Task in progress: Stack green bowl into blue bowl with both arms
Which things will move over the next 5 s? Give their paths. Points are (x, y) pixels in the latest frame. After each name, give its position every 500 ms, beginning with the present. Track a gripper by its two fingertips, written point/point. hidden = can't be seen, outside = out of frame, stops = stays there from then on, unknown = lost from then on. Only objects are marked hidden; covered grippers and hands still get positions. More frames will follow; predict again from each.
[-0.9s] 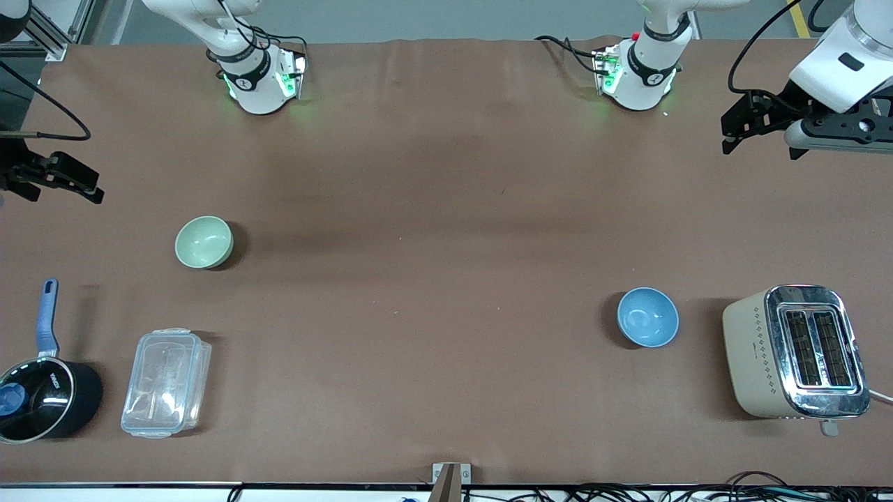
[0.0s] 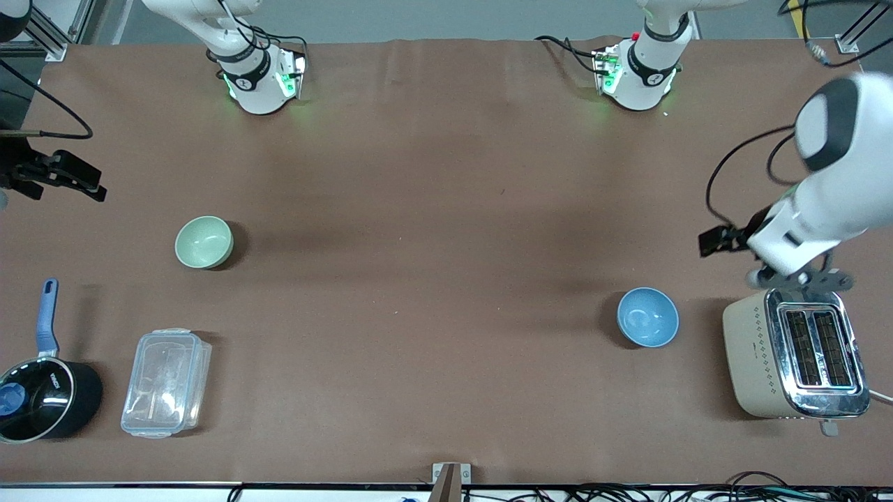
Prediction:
green bowl: (204, 243) (204, 243) (204, 243) (204, 243) (204, 243) (203, 244) (203, 245) (191, 246) (254, 239) (353, 229) (394, 235)
blue bowl: (647, 317) (647, 317) (647, 317) (625, 319) (541, 297) (468, 264) (422, 237) (409, 230) stops
robot's left gripper: (703, 254)/(753, 257) (678, 299)/(720, 300) (664, 315)/(693, 313) (664, 318)/(666, 318) (561, 294)/(563, 294) (456, 233)/(458, 233) (425, 229)/(437, 226) (471, 262)/(512, 253) (616, 255)/(673, 251) (693, 205)/(756, 209) (723, 179)/(786, 184)
robot's right gripper: (43, 195)/(102, 196) (42, 195)/(101, 197) (46, 204)/(94, 207) (94, 229)/(130, 230) (134, 241)/(164, 241) (172, 248)/(194, 247) (188, 249)/(191, 248) (175, 254)/(176, 254) (233, 241)/(234, 241) (336, 227)/(338, 227) (379, 237)/(381, 237)

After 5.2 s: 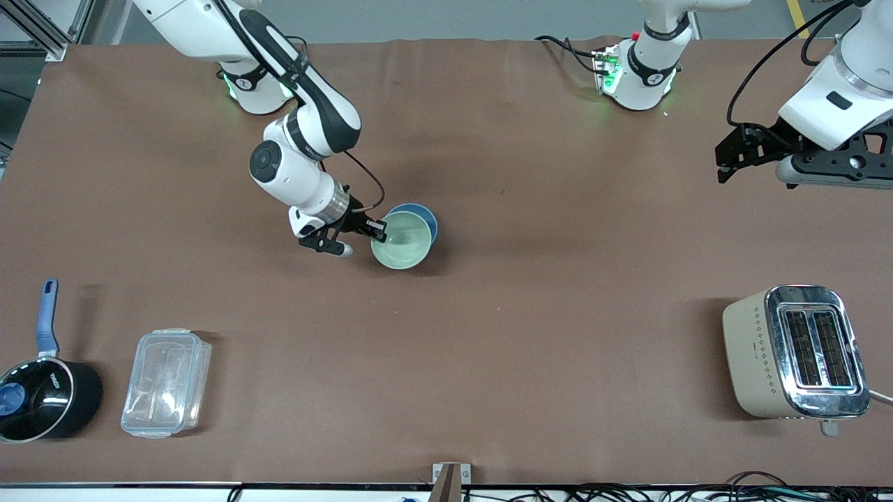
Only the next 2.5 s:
green bowl: (400, 240) (406, 228) stops
robot's right gripper: (382, 238)/(383, 239) (384, 230)/(386, 230) (389, 222)/(391, 222) (381, 224)/(393, 224) (361, 220)/(394, 220) (213, 216)/(251, 216)

